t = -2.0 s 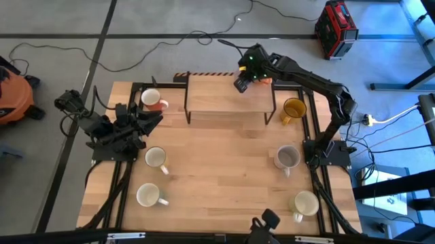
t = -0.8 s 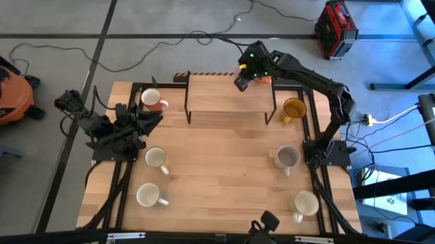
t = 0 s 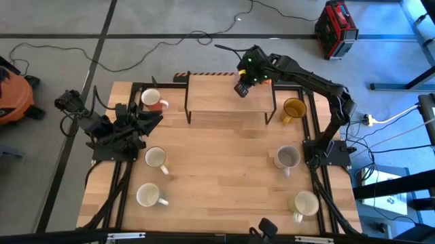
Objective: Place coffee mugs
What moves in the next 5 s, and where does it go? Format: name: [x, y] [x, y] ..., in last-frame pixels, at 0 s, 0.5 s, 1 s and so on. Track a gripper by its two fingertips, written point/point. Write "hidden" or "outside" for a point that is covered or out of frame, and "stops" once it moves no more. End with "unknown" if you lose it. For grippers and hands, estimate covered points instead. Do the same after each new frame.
robot's right gripper: [239, 82]/[239, 82] [238, 84]/[241, 81] [237, 80]/[240, 77] [239, 75]/[243, 72] [237, 69]/[241, 66] [255, 71]/[259, 68] [264, 64]/[268, 62] [264, 69]/[264, 69] [265, 74]/[265, 74] [265, 75]/[265, 75] [266, 69]/[266, 69]

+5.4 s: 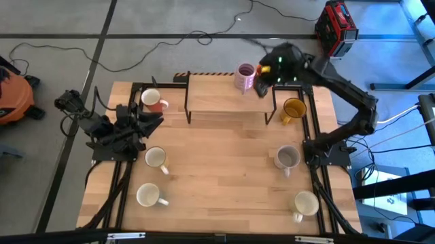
robot's left gripper: [163, 114]/[164, 119] [165, 113]/[167, 122] [182, 122]/[184, 130] [196, 125]/[199, 131] [199, 129]/[201, 136] [189, 134]/[191, 142] [154, 147]/[161, 152] [146, 152]/[153, 157] [149, 151]/[155, 155] [142, 147]/[146, 153] [149, 150]/[151, 153]
robot's right gripper: [253, 81]/[253, 81] [237, 113]/[237, 113] [245, 137]/[245, 137] [269, 141]/[269, 141] [283, 143]/[285, 140] [277, 144]/[281, 136] [271, 142]/[274, 133] [271, 141]/[274, 133] [270, 141]/[273, 133] stops

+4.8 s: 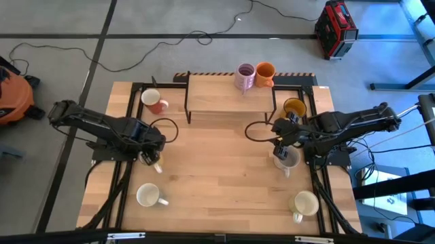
pale yellow mug with white handle: [151, 157] [168, 159] [186, 160] [202, 153] [219, 145] [227, 140] [228, 136] [227, 114] [225, 95] [220, 96] [222, 93]
robot's left gripper: [145, 148]/[149, 154] [158, 152]/[158, 153] [181, 151]/[181, 151] [213, 141]/[213, 142] [222, 131]/[222, 132] [223, 128]/[223, 129] [221, 122]/[222, 126] [192, 108]/[193, 112] [178, 104]/[178, 109] [182, 103]/[182, 108] [183, 104]/[183, 109]
robot's right gripper: [268, 141]/[271, 132] [265, 142]/[269, 133] [251, 157]/[251, 149] [237, 164]/[236, 155] [233, 166]/[232, 157] [230, 162]/[229, 159] [228, 158]/[228, 158] [221, 134]/[221, 133] [217, 107]/[217, 107] [212, 112]/[212, 112] [214, 105]/[214, 105]

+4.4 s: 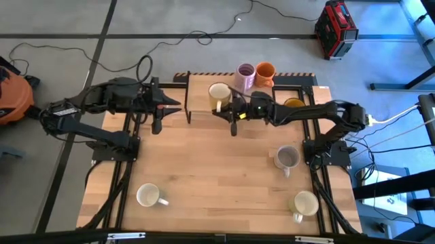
pale yellow mug with white handle: [220, 96] [221, 93] [223, 90] [224, 89] [224, 89] [224, 89] [224, 89] [224, 89] [224, 89] [224, 88] [224, 81]
robot's left gripper: [181, 104]/[181, 109] [183, 104]/[183, 109] [183, 104]/[184, 109] [183, 104]/[184, 109] [183, 104]/[184, 109] [210, 107]/[212, 111] [219, 109]/[223, 114] [221, 104]/[226, 110] [229, 103]/[231, 108] [230, 104]/[230, 105] [230, 95]/[230, 96]
robot's right gripper: [212, 112]/[212, 111] [213, 107]/[213, 107] [215, 105]/[216, 103] [217, 107]/[219, 101] [227, 107]/[229, 102] [255, 108]/[256, 102] [267, 114]/[268, 107] [269, 118]/[270, 111] stops

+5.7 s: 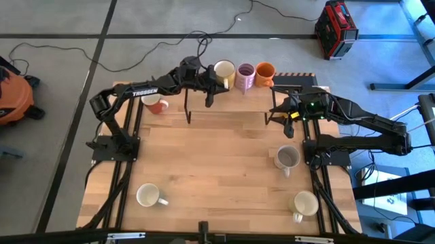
robot's left gripper: [229, 89]/[229, 90] [227, 88]/[227, 89] [227, 87]/[227, 88] [228, 86]/[228, 88] [228, 86]/[228, 88] [227, 86]/[228, 89] [226, 85]/[228, 89] [224, 87]/[226, 91] [217, 84]/[219, 89] [212, 110]/[214, 115] [194, 144]/[194, 149]
robot's right gripper: [269, 119]/[270, 112] [269, 119]/[270, 112] [269, 117]/[270, 111] [269, 117]/[270, 111] [269, 117]/[270, 111] [268, 118]/[270, 112] [268, 119]/[270, 112] [268, 119]/[269, 113] [268, 120]/[269, 113] [267, 121]/[268, 115] [255, 136]/[255, 130]

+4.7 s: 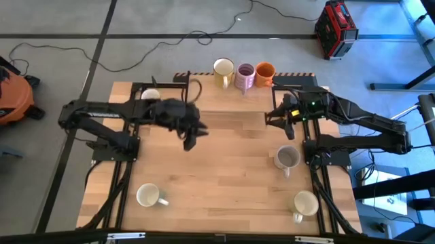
white mug: [150, 195] [150, 195] [150, 195] [150, 195] [150, 192] [160, 179] [175, 160] [185, 149] [190, 145] stops
robot's left gripper: [207, 129]/[208, 134] [180, 158]/[179, 164] [156, 186]/[154, 192] [151, 181]/[149, 187] [153, 180]/[151, 186] [164, 172]/[163, 173] [183, 151]/[182, 151] [194, 141]/[191, 145] [204, 130]/[202, 135] [196, 138]/[197, 144] [192, 163]/[194, 168]
robot's right gripper: [265, 124]/[265, 118] [246, 144]/[246, 137] [238, 164]/[239, 157] [236, 168]/[237, 161] [236, 167]/[237, 160] [236, 165]/[237, 159] [235, 163]/[237, 156] [235, 161]/[237, 154] [236, 161]/[238, 154] [242, 163]/[242, 156] [250, 158]/[249, 150]

